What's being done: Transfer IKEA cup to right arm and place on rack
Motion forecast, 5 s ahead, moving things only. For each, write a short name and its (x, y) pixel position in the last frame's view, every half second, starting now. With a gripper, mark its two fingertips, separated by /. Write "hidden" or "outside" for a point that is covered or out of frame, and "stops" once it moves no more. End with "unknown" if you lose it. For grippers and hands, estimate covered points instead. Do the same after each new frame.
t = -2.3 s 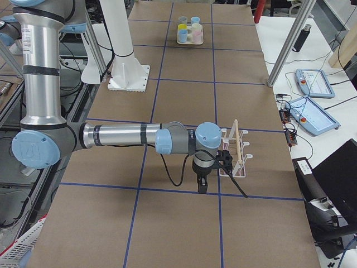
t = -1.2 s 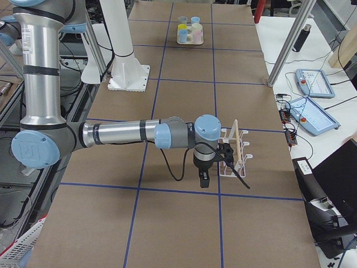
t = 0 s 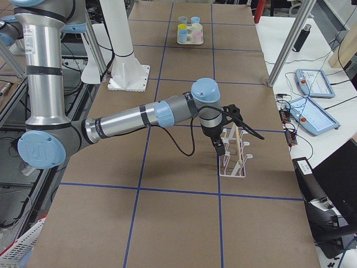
light blue cup: (195, 22) (195, 22) (195, 22) (195, 22) (195, 22) (195, 22) (195, 22) (199, 18) (204, 14) (208, 11) (211, 6)
robot's left gripper: outside outside (202, 1)/(199, 5) (198, 8)/(195, 12) (197, 11)/(194, 15) (197, 14)/(194, 17) (196, 17)/(194, 19) (195, 18)/(195, 19) (198, 18)/(197, 18) (208, 6)/(208, 6) (211, 0)/(211, 0)
robot's right gripper: (213, 137)/(220, 154) (209, 127)/(218, 144) (200, 115)/(206, 131) (193, 107)/(197, 121) (192, 106)/(196, 120) (192, 106)/(196, 120) (192, 106)/(196, 121) (192, 106)/(196, 120) (196, 102)/(200, 116) (207, 90)/(214, 103) (214, 83)/(224, 93)

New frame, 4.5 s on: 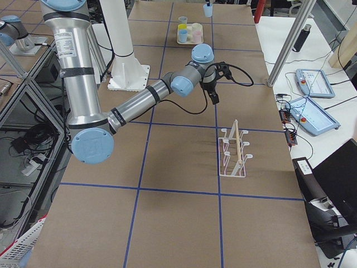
light blue cup: (208, 11) (211, 6) (210, 2) (208, 1) (206, 3) (203, 13) (200, 23) (198, 26) (197, 30) stops
robot's left gripper: (208, 6)/(208, 6) (211, 0)/(211, 1) outside outside outside (203, 10)/(203, 10) (197, 21)/(197, 21) (195, 26)/(195, 26) (195, 28)/(195, 28) stops
robot's right gripper: (207, 90)/(214, 103) (214, 83)/(224, 94) (216, 76)/(227, 84) (208, 62)/(220, 68) (197, 53)/(208, 58) (192, 47)/(204, 50) (191, 44)/(203, 47) (191, 41)/(203, 43) (192, 40)/(203, 42) stops

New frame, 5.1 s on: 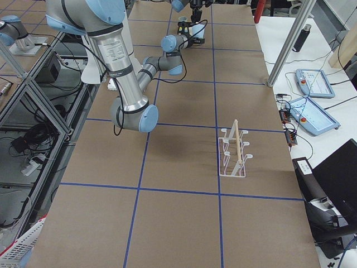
light blue cup: (197, 32) (197, 32) (197, 32) (197, 33) (200, 34) (209, 41) (217, 61) (224, 85) (232, 108) (249, 126) (265, 141)
robot's left gripper: (196, 30)/(196, 30) (196, 30)/(197, 30) (196, 30)/(197, 30) (196, 30)/(197, 28) (196, 29)/(200, 25) (202, 24)/(204, 23) (208, 13)/(208, 15) (209, 4)/(207, 7) stops
robot's right gripper: (192, 39)/(203, 40) (193, 39)/(203, 39) (194, 38)/(203, 39) (194, 38)/(203, 39) (196, 40)/(205, 42) (206, 48)/(214, 49) (214, 66)/(223, 66) (220, 95)/(231, 92) (230, 117)/(242, 111) (250, 131)/(263, 123) (262, 150)/(274, 141)

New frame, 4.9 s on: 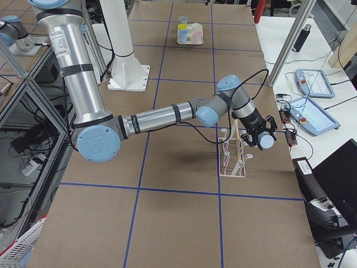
light blue cup: (266, 140) (263, 146) (261, 152) (259, 155) (257, 155) (254, 156) (251, 157) stops
robot's right gripper: (261, 147)/(273, 139) (263, 157)/(275, 148) (259, 160)/(271, 153) (254, 163)/(266, 156) (252, 164)/(264, 156) (251, 163)/(262, 155) (251, 162)/(263, 154) (250, 161)/(265, 150) (256, 148)/(272, 138) (247, 125)/(266, 119) (233, 95)/(251, 98)

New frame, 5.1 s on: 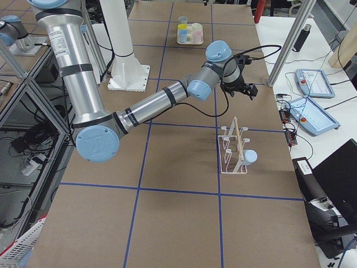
cream cup: (196, 28) (196, 28) (196, 28) (196, 28) (196, 28) (197, 28) (197, 26) (200, 23) (208, 13) (208, 9) (208, 5)
robot's left gripper: (206, 3)/(205, 7) (202, 11)/(200, 15) (199, 16)/(197, 21) (198, 20)/(196, 24) (197, 22)/(196, 25) (196, 24)/(195, 25) (196, 25)/(196, 25) (202, 16)/(202, 16) (209, 7)/(209, 7) (208, 3)/(208, 3) (207, 0)/(207, 0)
robot's right gripper: (231, 91)/(248, 95) (215, 82)/(228, 90) (207, 76)/(219, 85) (206, 75)/(217, 83) (205, 75)/(217, 83) (205, 75)/(216, 83) (205, 74)/(216, 82) (206, 69)/(217, 76) (207, 63)/(219, 68) (205, 58)/(217, 62) (195, 52)/(208, 54)

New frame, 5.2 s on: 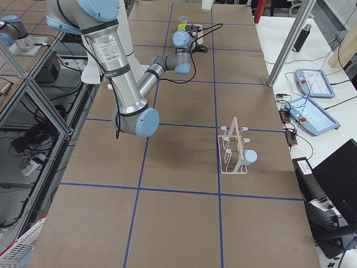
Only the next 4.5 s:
cream cup: (208, 3) (204, 8) (200, 13) (197, 19) (195, 24) (194, 25) (194, 26) (194, 27) (199, 32) (202, 35)
robot's left gripper: (206, 0)/(207, 0) (202, 8)/(202, 8) (197, 14)/(197, 14) (195, 18)/(195, 18) (194, 22)/(194, 22) (193, 25)/(193, 25) (193, 25)/(193, 25) (193, 25)/(193, 25) (194, 23)/(196, 20) (201, 18)/(203, 15)
robot's right gripper: (191, 49)/(203, 51) (187, 42)/(200, 42) (186, 39)/(199, 39) (186, 36)/(199, 36) (186, 34)/(199, 35) (186, 33)/(199, 34) (187, 33)/(198, 33) (189, 33)/(198, 33) (192, 38)/(201, 39) (201, 45)/(210, 46)

